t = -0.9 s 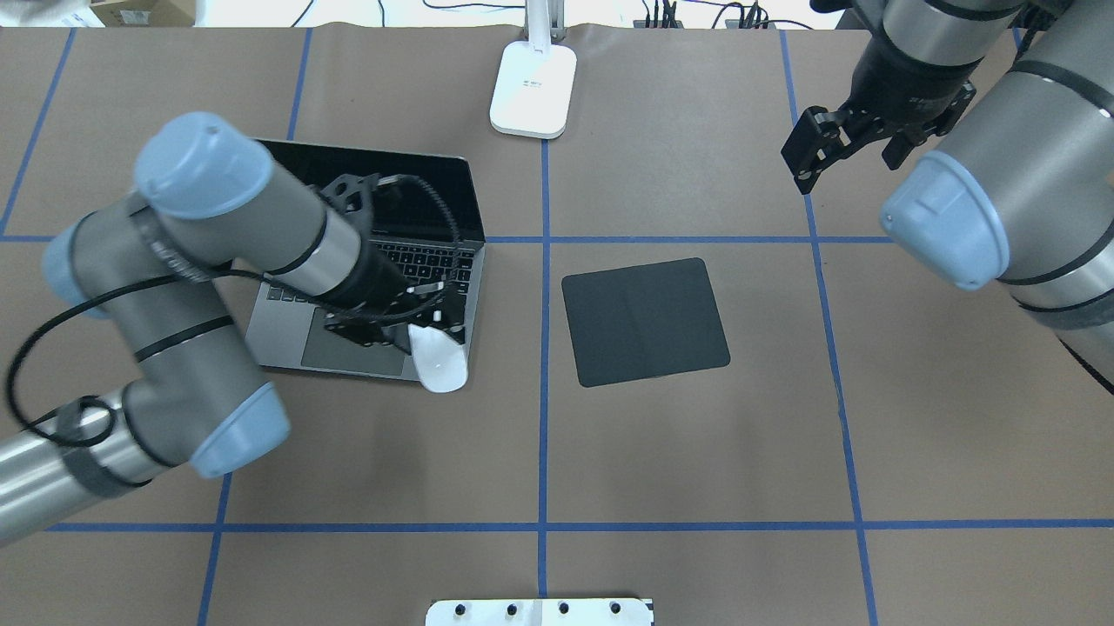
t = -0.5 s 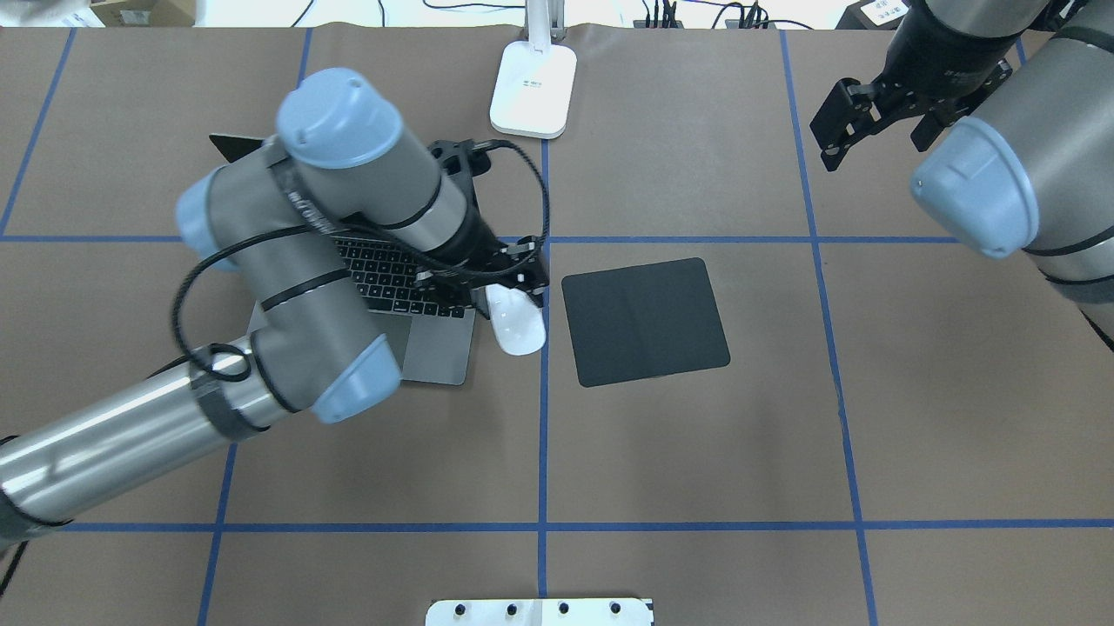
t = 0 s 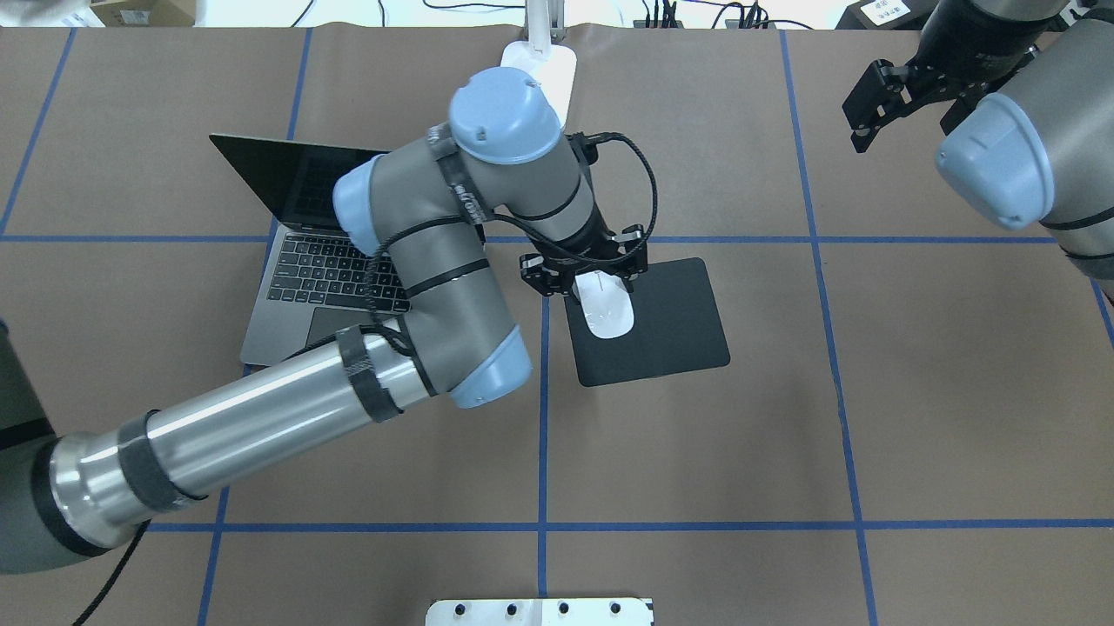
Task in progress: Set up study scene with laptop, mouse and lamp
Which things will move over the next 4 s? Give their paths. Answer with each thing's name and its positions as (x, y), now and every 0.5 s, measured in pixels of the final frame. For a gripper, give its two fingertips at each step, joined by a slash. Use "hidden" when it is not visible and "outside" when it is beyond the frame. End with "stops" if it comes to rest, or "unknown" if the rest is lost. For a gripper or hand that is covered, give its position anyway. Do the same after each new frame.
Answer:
robot's left gripper: (575, 296)/(622, 285) (593, 300)/(638, 291) (583, 303)/(628, 294) (580, 304)/(632, 294) (522, 316)/(592, 309) (398, 303)/(471, 307) (208, 257)/(279, 273) (1, 220)/(70, 240) outside
robot's right gripper: (858, 147)/(941, 132) (871, 144)/(952, 130) (872, 143)/(953, 129) (879, 138)/(961, 125) (892, 127)/(975, 116) (915, 113)/(993, 103) (1015, 100)/(1092, 100) (1085, 132)/outside outside

